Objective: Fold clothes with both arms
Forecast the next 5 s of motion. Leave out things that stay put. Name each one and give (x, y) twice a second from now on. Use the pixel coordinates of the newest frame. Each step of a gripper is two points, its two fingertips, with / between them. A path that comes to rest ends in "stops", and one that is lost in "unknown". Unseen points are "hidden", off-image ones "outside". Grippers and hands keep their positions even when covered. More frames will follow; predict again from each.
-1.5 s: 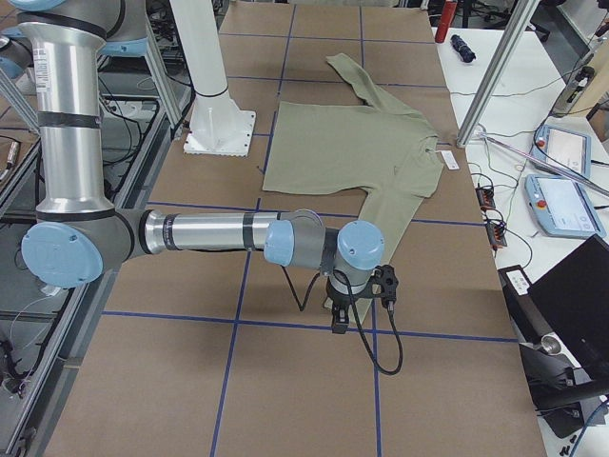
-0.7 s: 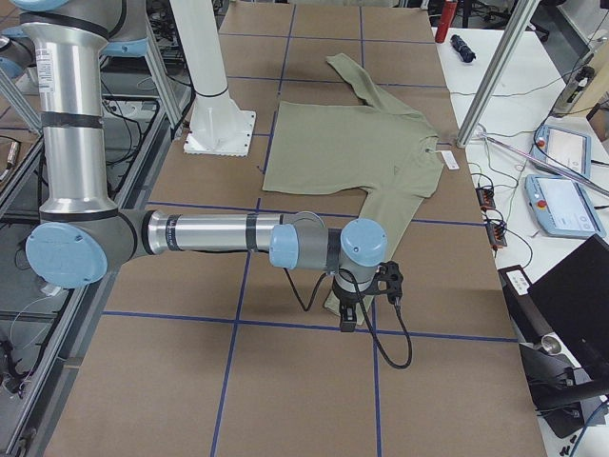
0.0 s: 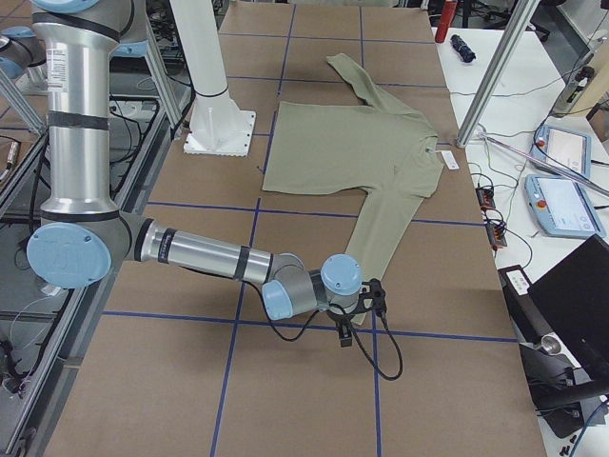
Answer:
olive green long-sleeve shirt: (360, 162) (360, 162) (360, 162) (360, 162) (360, 162) (360, 161) (359, 156) (359, 151) (358, 148) stops
robot's right gripper: (338, 306)/(344, 337) (342, 296)/(348, 325) (345, 299)/(349, 327) (344, 301)/(348, 326) (346, 309)/(346, 311) (354, 290)/(354, 291) (388, 226)/(388, 226) (400, 144)/(400, 144) (389, 103)/(389, 103) (375, 96)/(375, 96) (360, 89)/(364, 98)

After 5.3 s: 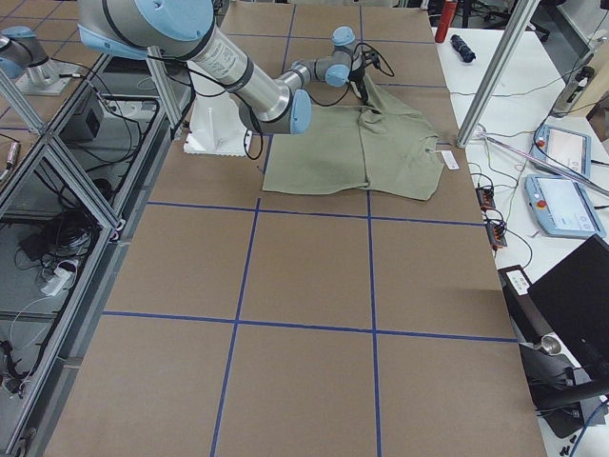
robot's left gripper: outside/(356, 3) (357, 5)/(357, 11) (346, 33)/(350, 40) (338, 47)/(343, 55) (334, 52)/(339, 61) (332, 52)/(338, 62) (332, 53)/(337, 62) (334, 58)/(336, 60) (334, 60)/(334, 60) (344, 65)/(344, 65) (371, 72)/(372, 73)
robot's right gripper: (360, 86)/(366, 100) (375, 90)/(379, 105) (381, 121)/(386, 135) (373, 162)/(381, 180) (362, 176)/(369, 196) (361, 176)/(368, 196) (361, 175)/(368, 195) (361, 174)/(368, 194) (360, 176)/(368, 195) (357, 184)/(363, 204) (347, 199)/(351, 221)

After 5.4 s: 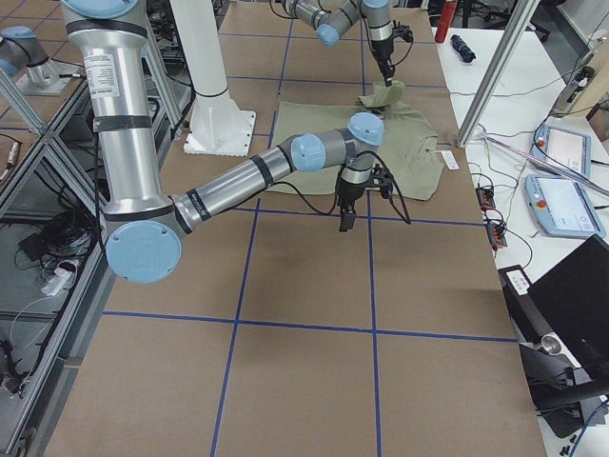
robot's left gripper: (387, 86)/(388, 86) (370, 126)/(371, 126) (362, 148)/(364, 149) (360, 146)/(368, 154) (359, 123)/(365, 133) (349, 89)/(350, 98) (345, 80)/(345, 89) stops
robot's right gripper: (340, 206)/(343, 230) (341, 207)/(344, 231) (343, 207)/(345, 230) (343, 202)/(346, 226) (345, 184)/(343, 206) (312, 170)/(307, 190) (281, 170)/(276, 188) (273, 177)/(269, 194) (271, 180)/(266, 196) (269, 187)/(268, 191) (269, 183)/(269, 184)

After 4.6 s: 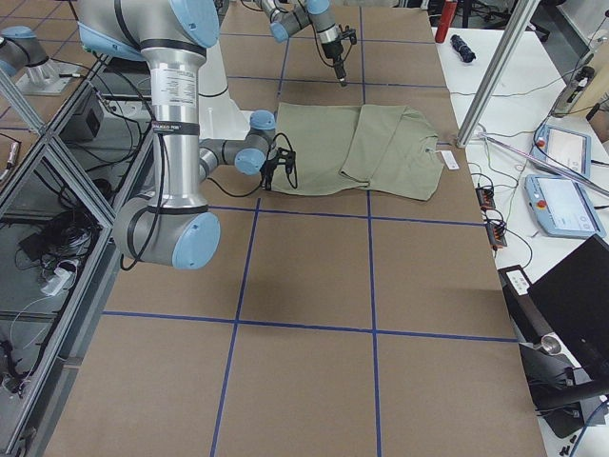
robot's left gripper: (344, 78)/(344, 87) (341, 81)/(341, 90) (314, 94)/(316, 103) (295, 100)/(298, 110) (290, 100)/(293, 111) (284, 99)/(288, 110) (279, 101)/(283, 111) (279, 101)/(283, 111) (279, 101)/(283, 111) (281, 106)/(282, 109) (281, 104)/(281, 104)
robot's right gripper: (269, 188)/(268, 190) (269, 181)/(269, 182) (272, 173)/(272, 174) (273, 172)/(273, 173) (274, 172)/(273, 173) stops

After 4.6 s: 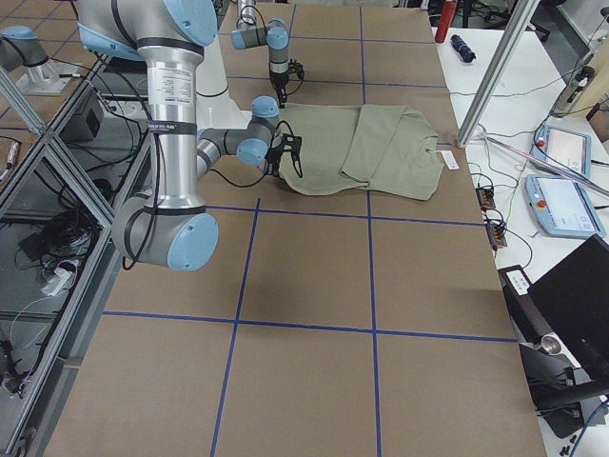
olive green long-sleeve shirt: (356, 149) (346, 146) (336, 143) (326, 139) (333, 140) (341, 140) (348, 141) (352, 142) stops
robot's left gripper: (281, 106)/(282, 109) (280, 102)/(280, 102) (271, 84)/(271, 85) (251, 70)/(251, 71) (259, 69)/(259, 69) (304, 66)/(304, 67) (340, 76)/(340, 76) (362, 86)/(362, 87) (368, 89)/(368, 90) (371, 93)/(371, 94) (372, 94)/(372, 94)
robot's right gripper: (277, 175)/(276, 176) (278, 173)/(277, 174) (265, 156)/(265, 157) (237, 138)/(236, 138) (258, 138)/(258, 139) (315, 138)/(314, 139) (361, 144)/(360, 144) (374, 160)/(374, 161) (379, 168)/(379, 169) (387, 168)/(387, 169) (391, 168)/(390, 168)

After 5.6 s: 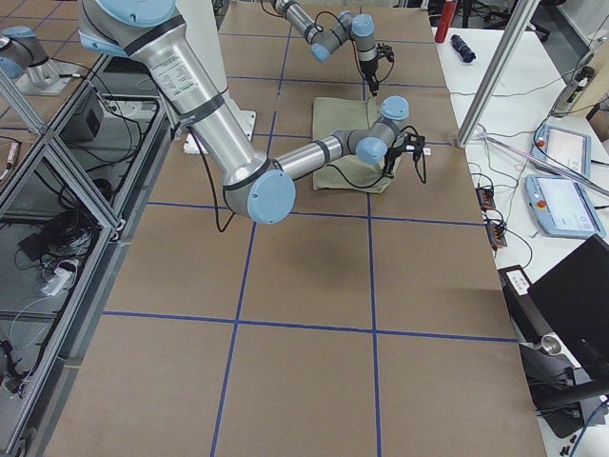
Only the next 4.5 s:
olive green long-sleeve shirt: (356, 145) (356, 145) (356, 145) (356, 145) (356, 145) (350, 148) (329, 158) (308, 169) (296, 173) (286, 176)
robot's left gripper: (372, 93)/(374, 97) (371, 85)/(377, 96) (371, 84)/(377, 94) (371, 83)/(377, 94) (371, 83)/(376, 94) (370, 83)/(376, 94) (370, 83)/(376, 94) (370, 83)/(376, 93) (369, 81)/(375, 90) (347, 89)/(353, 97)
robot's right gripper: (389, 170)/(389, 173) (380, 163)/(375, 182) (337, 167)/(331, 188) (318, 174)/(313, 194) (320, 176)/(315, 194) (319, 183)/(318, 187) (309, 185)/(309, 186) (252, 187)/(252, 187) (213, 185)/(212, 187) (241, 163)/(233, 179)

